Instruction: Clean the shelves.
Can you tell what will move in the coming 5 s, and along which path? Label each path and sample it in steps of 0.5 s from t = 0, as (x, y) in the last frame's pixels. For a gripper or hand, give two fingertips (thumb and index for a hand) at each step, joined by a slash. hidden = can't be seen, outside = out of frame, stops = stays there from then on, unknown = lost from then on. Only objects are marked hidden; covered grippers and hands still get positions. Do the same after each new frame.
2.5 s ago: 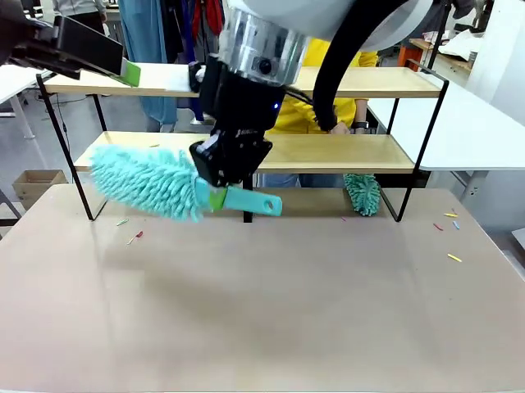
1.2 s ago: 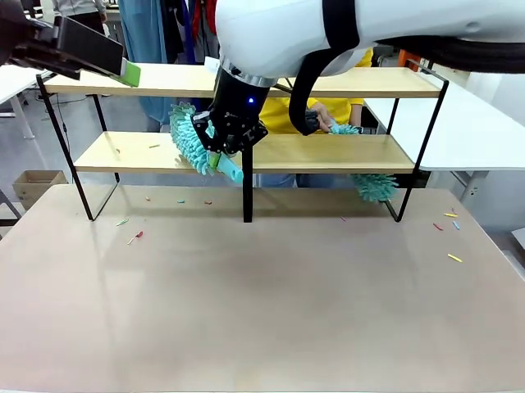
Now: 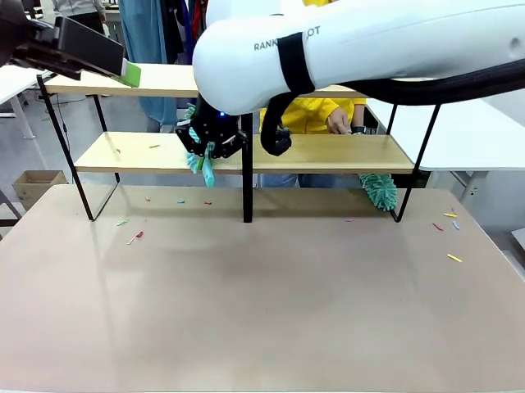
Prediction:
turquoise microfiber duster: (199, 141) (174, 144) (156, 144) (144, 146) (146, 153) (167, 157) (182, 163) (263, 194) (361, 232) (371, 190) (486, 53)
teal fluffy duster: (371, 172) (365, 161) (356, 170) (372, 161) (358, 170) (363, 163) (326, 162) hidden hidden hidden (218, 143)
yellow paper scrap: (154, 146) (154, 146) hidden hidden hidden (133, 230) stops
pinkish paper scrap: (118, 150) (118, 150) (118, 150) (114, 151) hidden (116, 237) stops
hand on the left: (349, 129)/(344, 137) (336, 126)/(332, 134) (335, 129)/(330, 137) (343, 126)/(339, 135) (338, 128)/(333, 136) (338, 125)/(334, 133) (299, 133)/(293, 140) (263, 154)/(258, 162) (231, 179)/(227, 186) outside (212, 106)/(206, 114)
robot's right gripper: (217, 168)/(212, 167) (196, 167)/(190, 166) (185, 166)/(179, 165) (176, 167)/(171, 166) (188, 169)/(183, 170) (234, 164)/(231, 165) (246, 169)/(243, 169) (343, 189)/(341, 188) (445, 253)/(443, 253) (437, 222)/(436, 221) outside

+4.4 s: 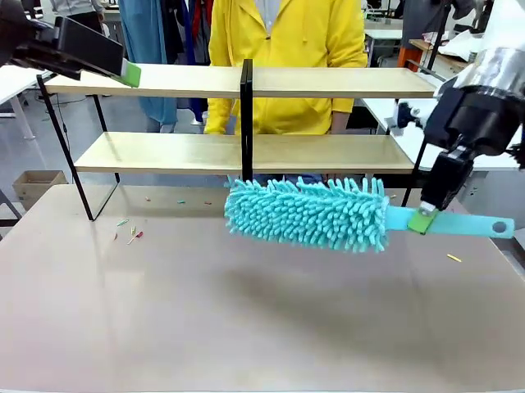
turquoise microfiber duster: (349, 217) (463, 81) hidden hidden hidden hidden hidden (494, 50) (440, 220) (399, 258) (381, 246)
teal fluffy duster: hidden (218, 143) (199, 171) (137, 181) (144, 175) (175, 168) (197, 170) (141, 176) (169, 166) (213, 166) hidden
light green paper scrap: (122, 222) (122, 222) (122, 222) (104, 224) (100, 224) stops
tan paper scrap: (148, 198) (148, 198) (148, 198) hidden hidden (103, 195) (103, 195) hidden (103, 195) stops
teal paper scrap: (180, 201) (180, 201) hidden hidden hidden (100, 197) (100, 197) hidden (100, 197) stops
red paper scrap: (208, 202) (208, 202) hidden hidden hidden (109, 195) (109, 195) hidden (104, 195) stops
hand on the left: outside (212, 106)/(206, 114) (214, 125)/(205, 133) (179, 131)/(166, 138) (183, 132)/(169, 138) (199, 132)/(187, 139) (206, 133)/(197, 140) (180, 134)/(167, 140) (194, 134)/(183, 141) outside outside
robot's left gripper: (149, 80)/(98, 73) (149, 80)/(97, 72) (149, 80)/(98, 72) (149, 80)/(98, 73) (149, 80)/(98, 73) (149, 80)/(98, 73) (149, 80)/(98, 73) (189, 139)/(154, 127) (99, 185)/(103, 186) (42, 154)/(76, 177) (40, 170)/(73, 190)
robot's right gripper: (428, 233)/(426, 232) outside outside outside outside outside outside outside outside (506, 263)/(509, 268) (457, 270)/(459, 274)

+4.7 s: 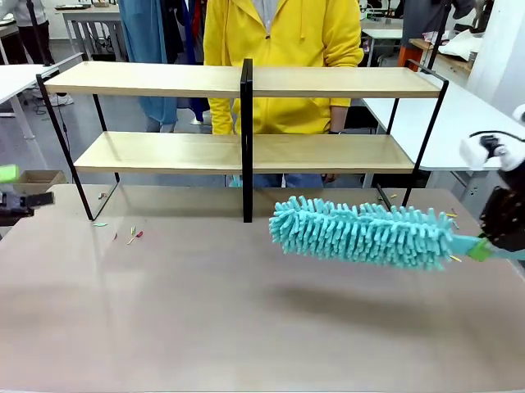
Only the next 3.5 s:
turquoise microfiber duster: (386, 237) (378, 251) (375, 276) (377, 300) stops
teal fluffy duster: (235, 168) hidden hidden hidden hidden (272, 174) stops
hand on the right: (323, 174)/(326, 182) (323, 176)/(326, 184) (320, 176)/(323, 184) (321, 174)/(322, 181) (329, 173)/(329, 180) (338, 172)/(336, 179) stops
robot's left gripper: (34, 174)/(66, 195) (40, 163)/(73, 183) stops
robot's right gripper: (481, 255)/(483, 259) (456, 276)/(458, 280) (461, 264)/(476, 286) (482, 243)/(494, 259) outside (502, 214)/(511, 159) (502, 221)/(509, 167) (504, 223)/(512, 170)

